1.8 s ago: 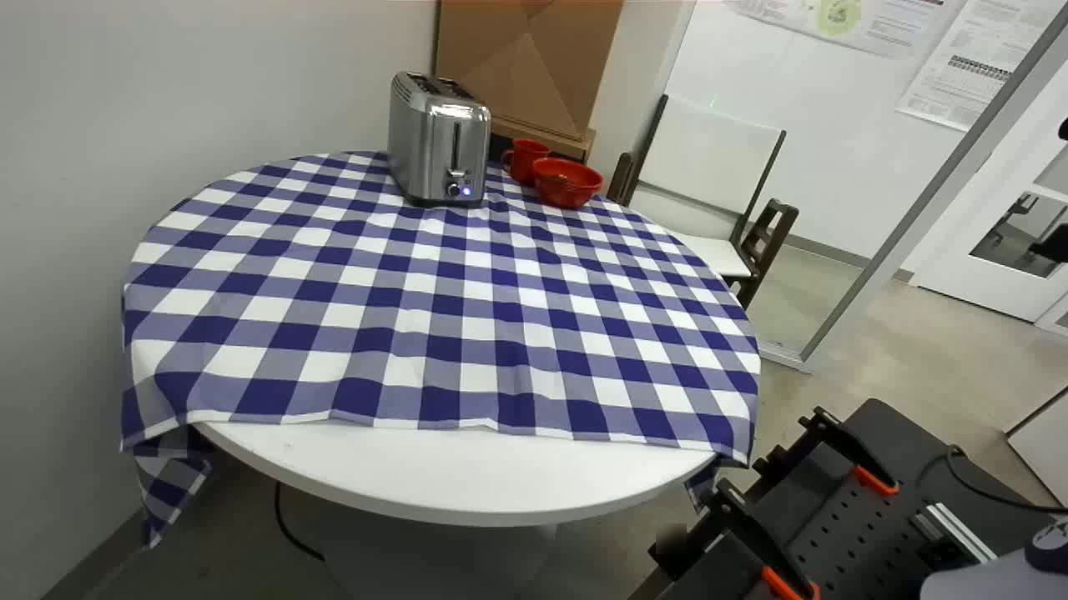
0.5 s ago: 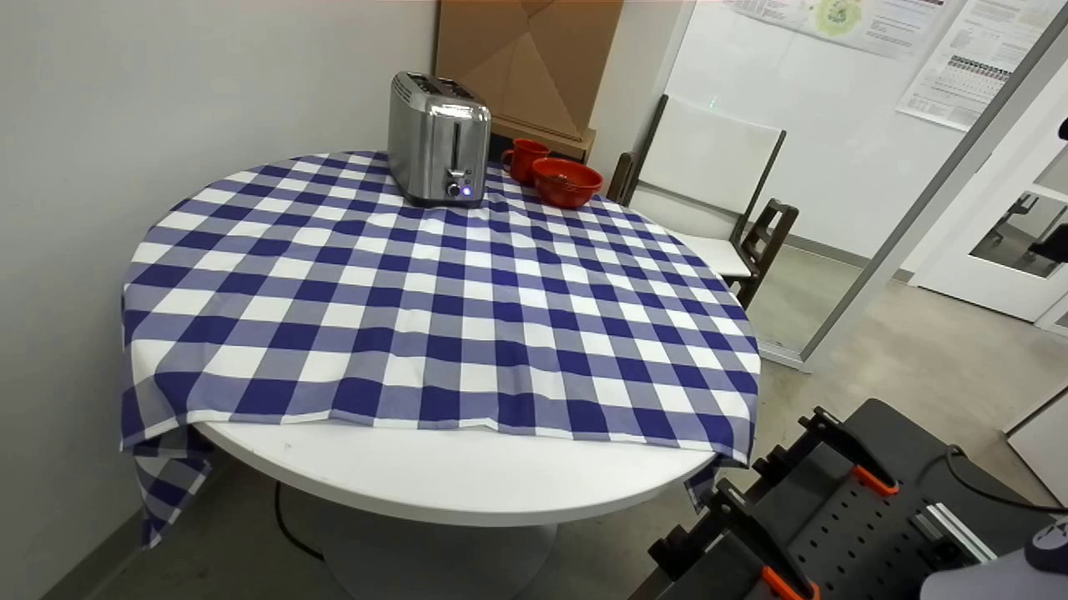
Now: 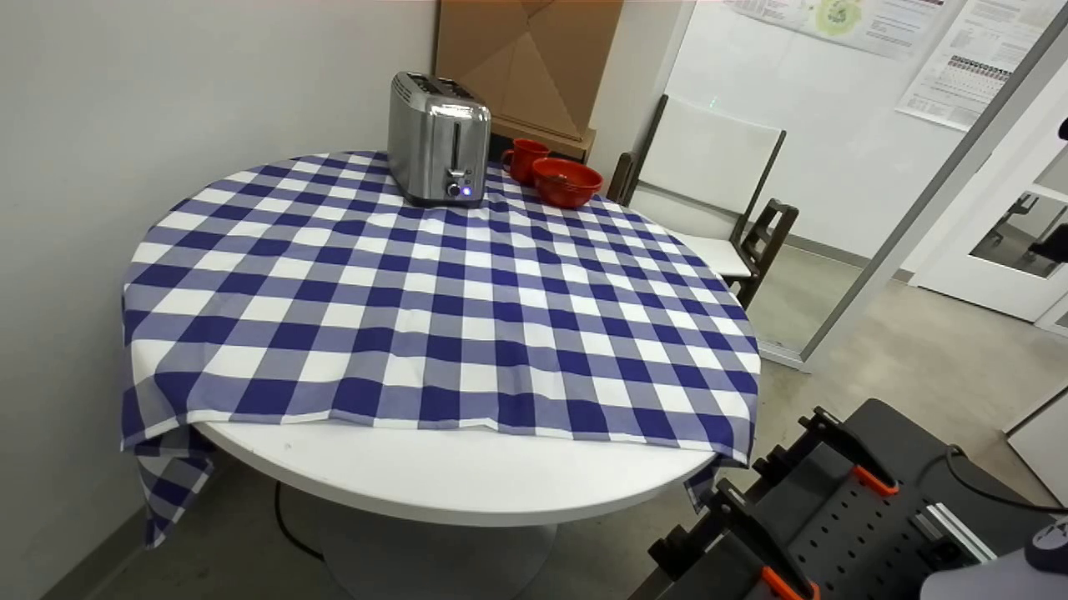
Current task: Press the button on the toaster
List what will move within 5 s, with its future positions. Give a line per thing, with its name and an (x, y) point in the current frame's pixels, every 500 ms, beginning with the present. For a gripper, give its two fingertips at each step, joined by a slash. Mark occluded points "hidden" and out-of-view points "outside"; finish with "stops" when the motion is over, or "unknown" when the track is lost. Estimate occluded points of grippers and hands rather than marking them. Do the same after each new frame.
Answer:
gripper: outside outside outside outside outside/(557, 5) (578, 26)/(528, 47) (553, 53)/(505, 75) (543, 82)/(496, 103) (541, 106)/(497, 127) (536, 131)/(492, 152) (531, 147)/(487, 167)

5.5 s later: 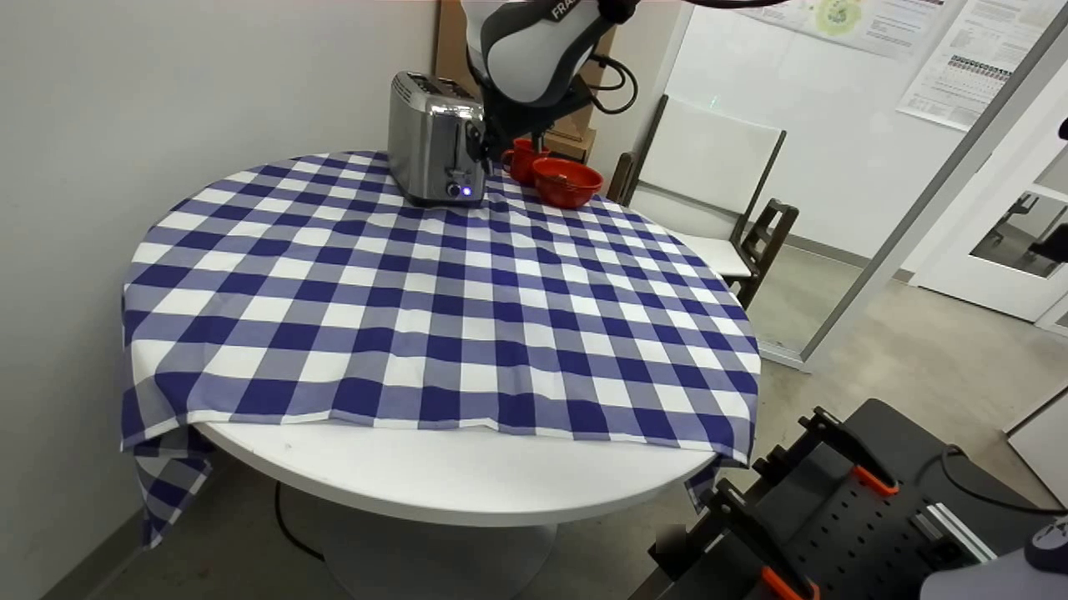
gripper: (534, 150)/(491, 170) (546, 158)/(501, 177) (539, 179)/(495, 196) (532, 183)/(488, 197) (524, 182)/(480, 196) (519, 184)/(475, 196) (520, 185)/(477, 197) (518, 183)/(475, 195) (515, 184)/(471, 196) stops

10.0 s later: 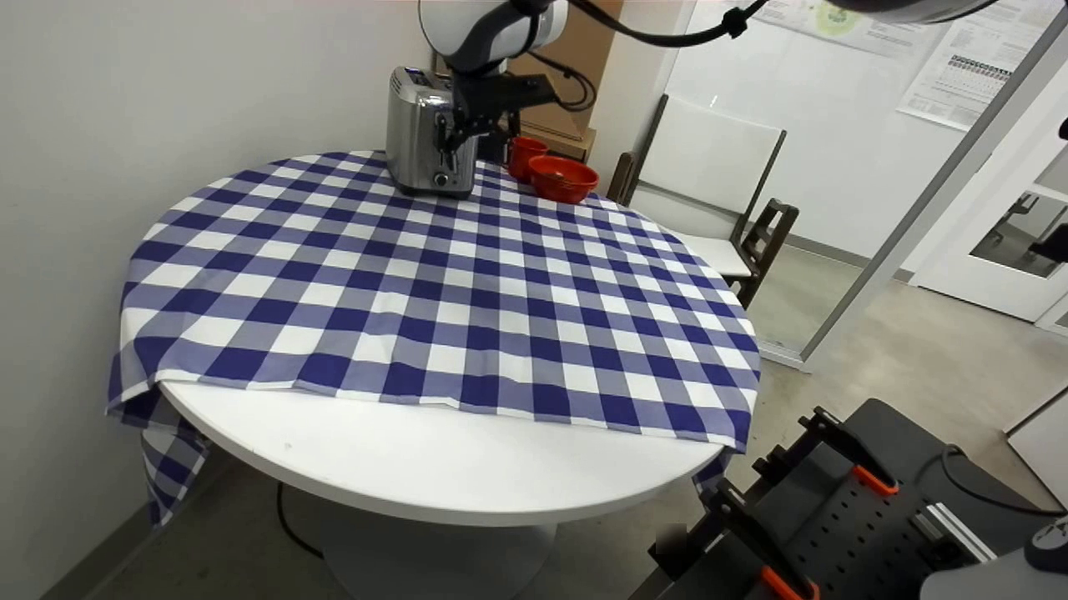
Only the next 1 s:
gripper: (502, 159)/(457, 170) (527, 144)/(480, 153) (535, 159)/(482, 163)

